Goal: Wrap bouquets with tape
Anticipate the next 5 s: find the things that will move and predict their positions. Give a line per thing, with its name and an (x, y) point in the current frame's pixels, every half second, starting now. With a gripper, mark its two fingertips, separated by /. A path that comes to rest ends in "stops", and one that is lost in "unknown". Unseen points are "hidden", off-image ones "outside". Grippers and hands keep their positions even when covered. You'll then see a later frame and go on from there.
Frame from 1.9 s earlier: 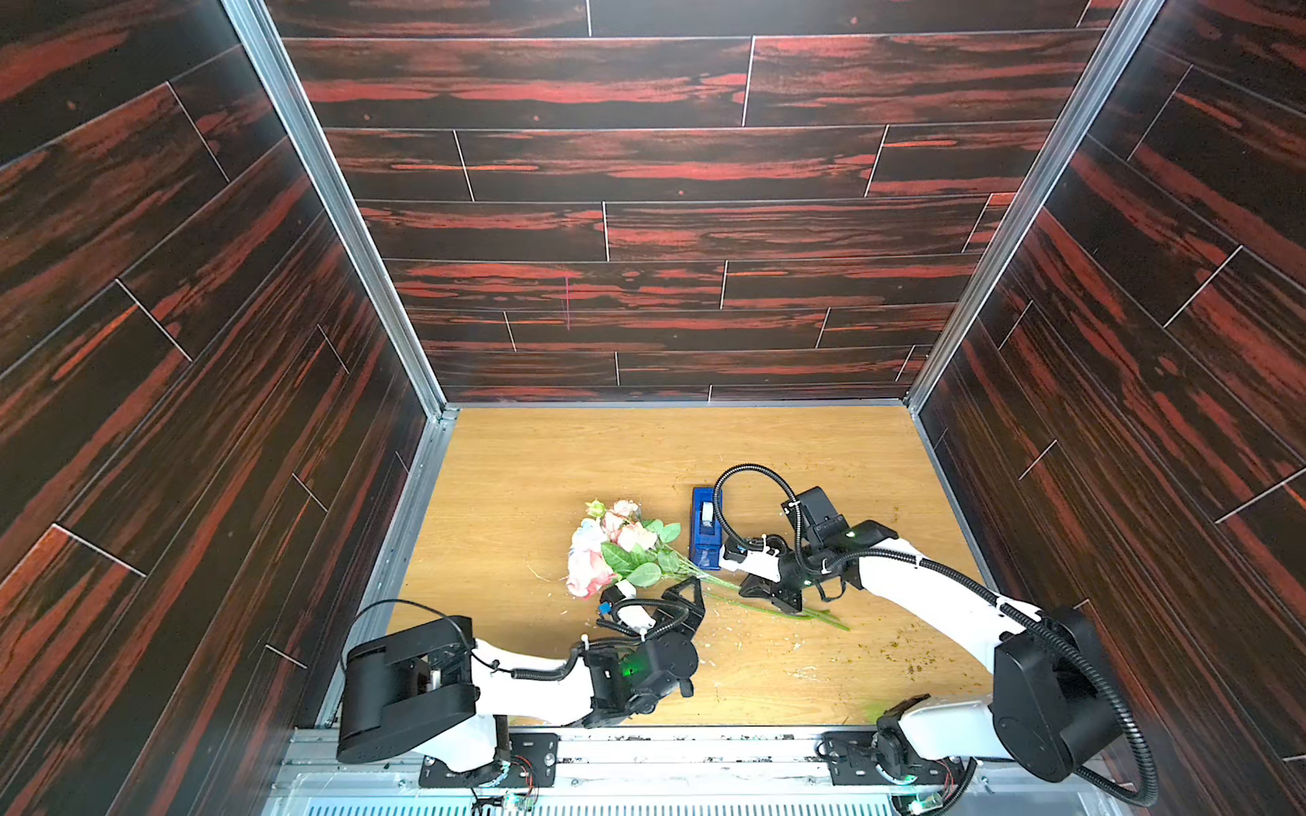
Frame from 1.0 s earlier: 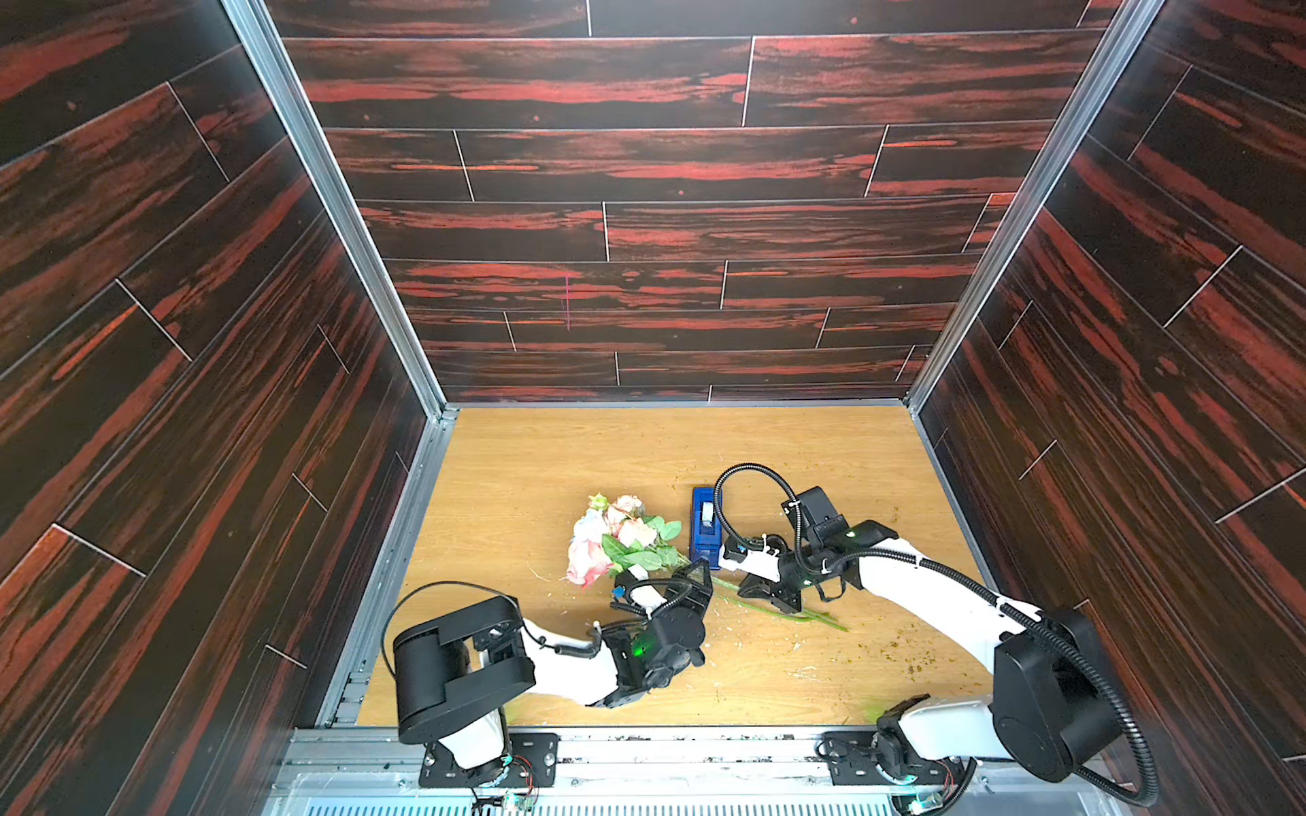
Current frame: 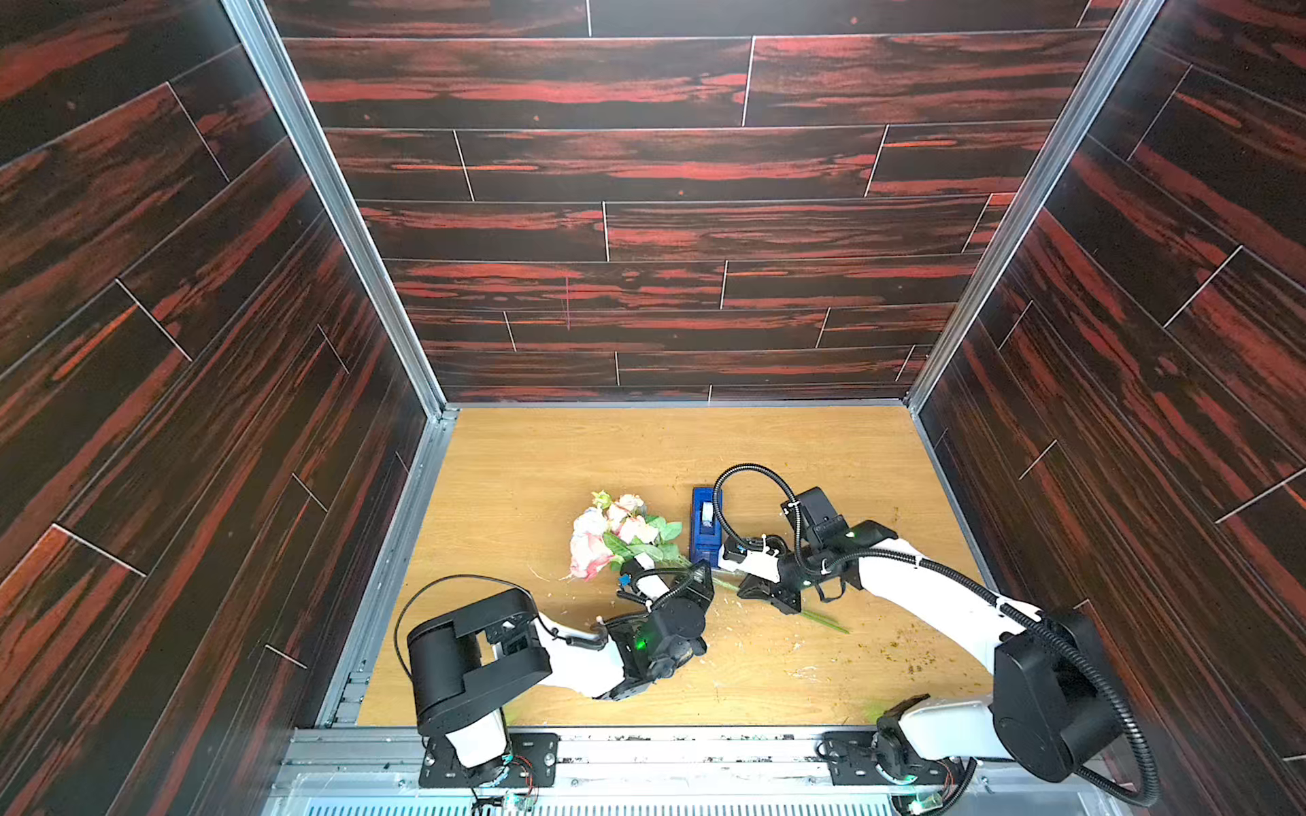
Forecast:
robot's right gripper: (740, 595)/(740, 593) (742, 614)/(743, 581) (726, 582)/(727, 548) (722, 597)/(721, 571) (720, 596)/(720, 591) (723, 602)/(723, 599) (724, 590)/(725, 587) (724, 587)/(725, 584) (725, 585)/(726, 582) (719, 599)/(721, 562) (723, 583)/(723, 563)

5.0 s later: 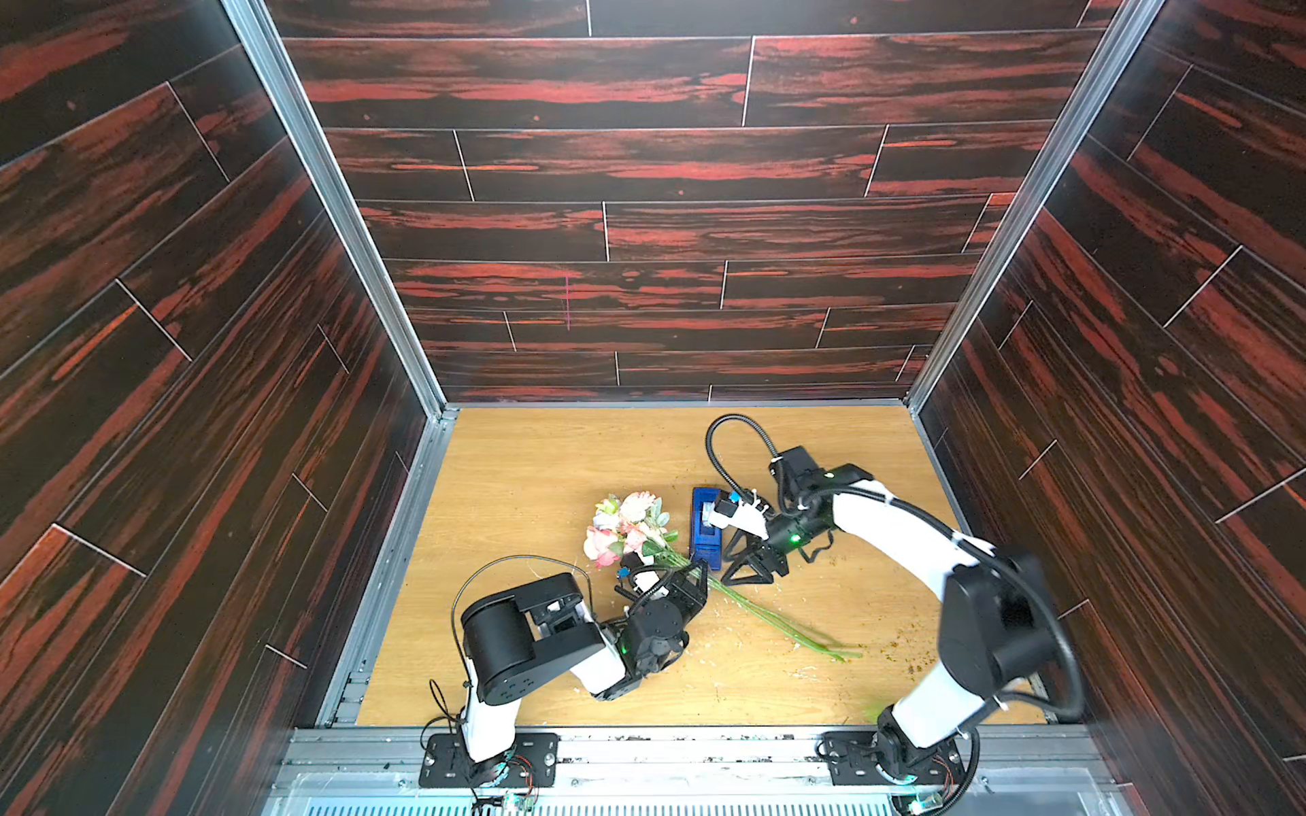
robot's right gripper: (724, 582)/(724, 561) (721, 592)/(721, 579) (719, 596)/(719, 584) (715, 594)/(715, 592) (710, 597)/(710, 596) (712, 595)/(713, 593) (710, 587)/(710, 584) (716, 592)/(717, 584) (717, 583)/(718, 561) (718, 597)/(716, 582) (720, 591)/(719, 577)

